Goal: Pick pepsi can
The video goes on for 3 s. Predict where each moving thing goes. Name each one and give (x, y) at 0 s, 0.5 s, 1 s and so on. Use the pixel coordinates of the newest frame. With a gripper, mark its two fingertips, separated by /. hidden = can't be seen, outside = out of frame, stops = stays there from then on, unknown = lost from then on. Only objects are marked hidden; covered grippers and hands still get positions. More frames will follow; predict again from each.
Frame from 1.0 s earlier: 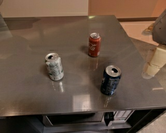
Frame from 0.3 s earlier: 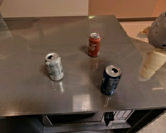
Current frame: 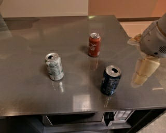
dark blue Pepsi can: (111, 80) (111, 80) (111, 80) (111, 80) (110, 78) (112, 69) (113, 59)
robot gripper: (128, 42)/(135, 86) (116, 50)/(124, 93) (108, 55)/(117, 98) (105, 63)/(112, 93) (105, 67)/(108, 85) (106, 57)/(110, 76) (107, 46)/(111, 65)

